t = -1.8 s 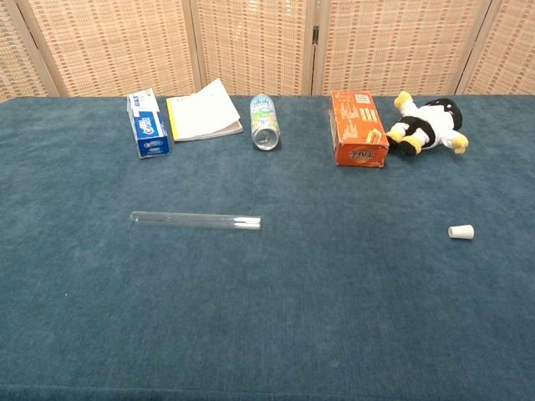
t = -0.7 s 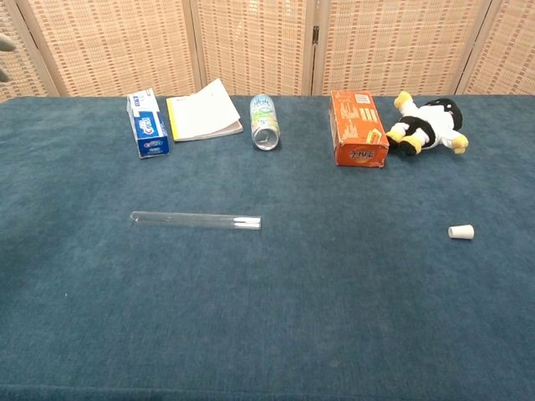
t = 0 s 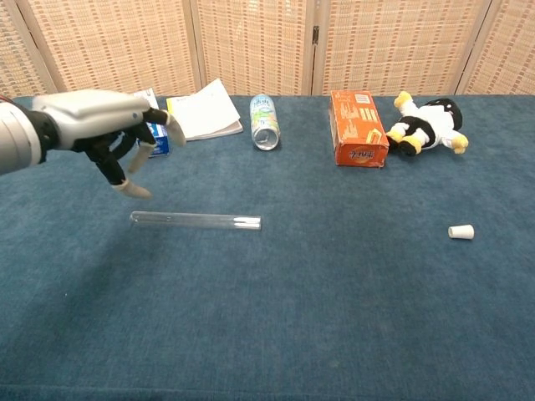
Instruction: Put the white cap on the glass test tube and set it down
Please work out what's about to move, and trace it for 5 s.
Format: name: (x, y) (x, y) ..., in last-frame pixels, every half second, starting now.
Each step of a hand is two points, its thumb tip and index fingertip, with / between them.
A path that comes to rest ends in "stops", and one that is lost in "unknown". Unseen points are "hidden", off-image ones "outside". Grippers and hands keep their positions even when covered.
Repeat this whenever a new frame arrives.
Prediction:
glass test tube: (196, 221) (196, 221) (196, 221) (196, 221) (196, 220) (199, 220) (198, 200) (170, 167) (151, 165) (149, 174) (152, 177)
left robot hand: (150, 195)/(183, 144) (176, 228)/(196, 194) (186, 224)/(196, 204) (189, 231)/(197, 214) (196, 227)/(201, 215) (201, 228)/(205, 216) (197, 207)/(202, 196) (167, 175)/(173, 164) (148, 174)/(155, 162) (145, 182)/(153, 170) (147, 186)/(155, 174)
right robot hand: outside outside outside outside outside outside outside outside (533, 200)/(533, 219) (533, 210)/(506, 230) (512, 210)/(476, 232)

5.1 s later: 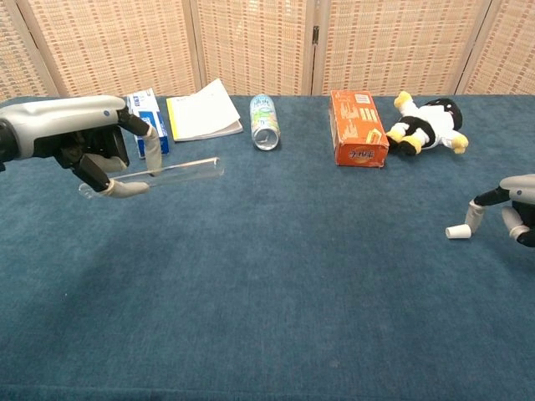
glass test tube: (152, 178) (151, 182) (150, 182) (149, 177) (147, 178) (146, 184) (146, 188) (146, 190) (146, 186) (153, 156) (188, 122)
white cap: (458, 232) (441, 236) (433, 231) (433, 231) (433, 231) (433, 231) (433, 231) (433, 231) (433, 226) (414, 161) (361, 76)
left robot hand: (148, 187)/(155, 175) (147, 191)/(155, 179) (145, 192)/(154, 179) (144, 187)/(152, 174) (142, 188)/(150, 175) (141, 194)/(150, 181) (141, 198)/(149, 185) (141, 200)/(149, 187) (141, 196)/(149, 184) (149, 165)/(156, 154) (183, 133)/(189, 122)
right robot hand: (507, 210)/(470, 231) (481, 203)/(454, 234) (473, 195)/(435, 220) (492, 159)/(450, 174) (478, 193)/(443, 165) (461, 224)/(437, 199) (447, 234)/(429, 215) (441, 235)/(427, 221) (438, 230)/(427, 219) (421, 164)/(409, 153) (370, 76)/(358, 66)

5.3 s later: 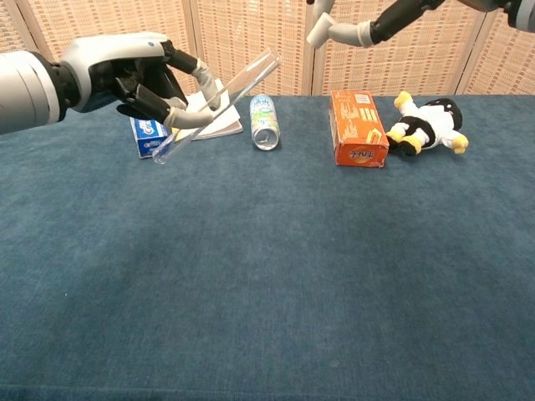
glass test tube: (217, 107) (225, 109) (227, 110) (227, 113) (225, 117) (224, 120) (219, 124) (206, 134) (198, 163) (210, 197) (215, 206)
white cap: (321, 31) (302, 30) (295, 37) (290, 44) (283, 51) (280, 60) (280, 74) (280, 104) (270, 160) (276, 207) (279, 215)
left robot hand: (211, 119)/(216, 109) (219, 120)/(222, 111) (222, 122)/(226, 113) (223, 124)/(226, 115) (223, 126)/(226, 117) (221, 128)/(224, 119) (217, 131)/(220, 121) (209, 141)/(212, 131) (200, 170)/(203, 160) (212, 203)/(216, 192) (170, 177)/(178, 160)
right robot hand: (330, 31)/(318, 20) (312, 31)/(299, 19) (305, 38)/(292, 27) (300, 45)/(288, 33) (292, 52)/(281, 41) (286, 61)/(276, 50) (286, 80)/(268, 50) (313, 96)/(276, 26) (389, 75)/(355, 0) (439, 80)/(405, 5) (482, 58)/(456, 4)

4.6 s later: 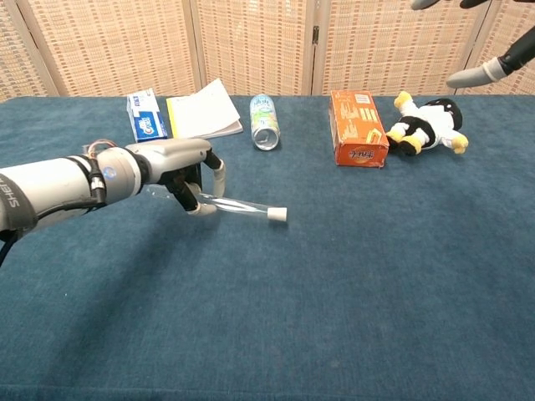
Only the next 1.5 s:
left robot hand: (215, 208)/(218, 198) (158, 169)/(168, 151) (113, 138)/(129, 113) outside
right robot hand: (448, 82)/(413, 7) (490, 53)/(467, 3) (524, 29)/(510, 0) outside

